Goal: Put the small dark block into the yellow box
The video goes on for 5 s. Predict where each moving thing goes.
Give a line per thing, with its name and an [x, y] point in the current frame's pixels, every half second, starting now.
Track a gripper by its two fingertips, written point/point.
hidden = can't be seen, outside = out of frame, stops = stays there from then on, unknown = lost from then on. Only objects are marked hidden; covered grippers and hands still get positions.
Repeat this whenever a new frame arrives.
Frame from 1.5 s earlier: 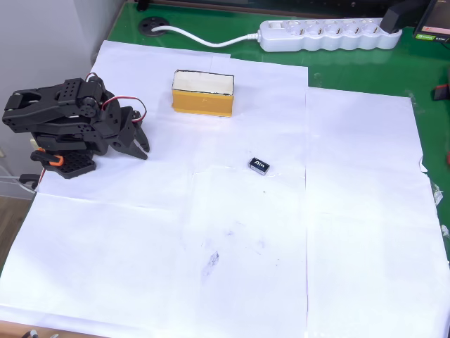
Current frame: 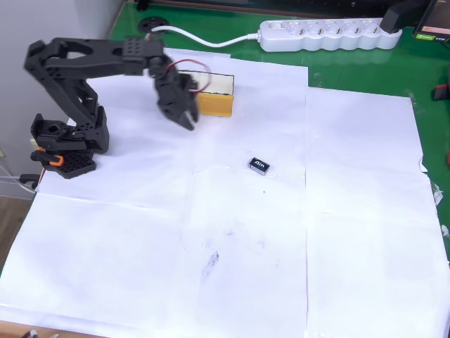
small dark block: [259, 166] [259, 166] [259, 166] [259, 166] [259, 166] [259, 166] [259, 155] [256, 114] [223, 91] [204, 71] [203, 77]
black robot gripper: [193, 130]/[197, 122] [237, 144]/[247, 128] [254, 161]/[266, 142] [257, 169]/[266, 152] [259, 172]/[266, 157] [260, 174]/[265, 160] [261, 163]/[266, 152] [259, 123]/[264, 114] [226, 100]/[229, 89] [208, 79]/[209, 69] [206, 83]/[207, 71]

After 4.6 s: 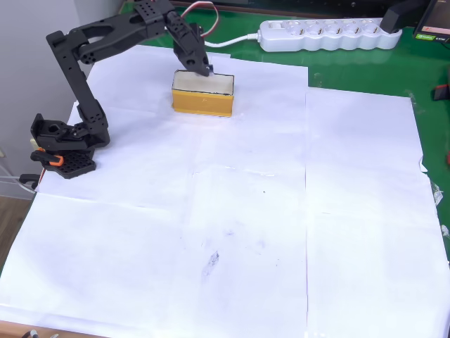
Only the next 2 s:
small dark block: [204, 68] [202, 79] hidden hidden hidden
black robot gripper: [208, 76]/[209, 66] [206, 84]/[206, 73] [216, 73]/[213, 66] [183, 118]/[185, 105] [147, 158]/[148, 151]

